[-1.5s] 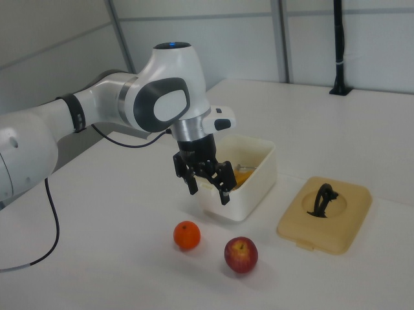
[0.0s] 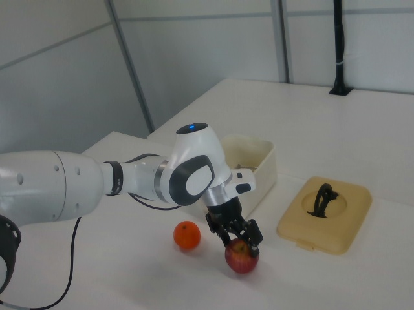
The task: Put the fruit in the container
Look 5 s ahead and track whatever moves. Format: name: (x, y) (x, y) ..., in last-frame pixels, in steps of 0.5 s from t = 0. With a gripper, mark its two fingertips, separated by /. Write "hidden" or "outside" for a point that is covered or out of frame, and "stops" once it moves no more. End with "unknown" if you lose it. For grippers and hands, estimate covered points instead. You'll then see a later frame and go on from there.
red apple: (242, 256) (242, 230) (241, 208) (237, 201) (234, 194) (232, 190) stops
orange: (187, 235) (187, 235) (187, 235) (187, 235) (187, 235) (187, 235) (187, 235) (188, 235) (193, 220) (203, 186) (217, 167)
gripper: (256, 254)/(230, 246) (256, 248)/(232, 241) (253, 202)/(232, 189) (238, 177)/(226, 161) (226, 180)/(216, 163) (201, 186)/(179, 177) (198, 220)/(177, 213) (198, 238)/(179, 232) (197, 228)/(181, 222) (197, 191)/(182, 182) (225, 179)/(216, 164)

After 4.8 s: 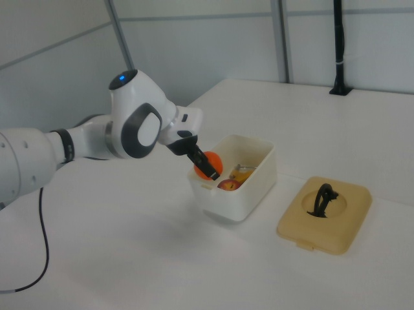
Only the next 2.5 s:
orange: (208, 166) (229, 168) (249, 169) (257, 170) stops
gripper: (216, 177)/(205, 163) (227, 182)/(219, 163) (224, 187)/(205, 175) (217, 195)/(187, 186) (229, 201)/(195, 190) (228, 202)/(195, 190)

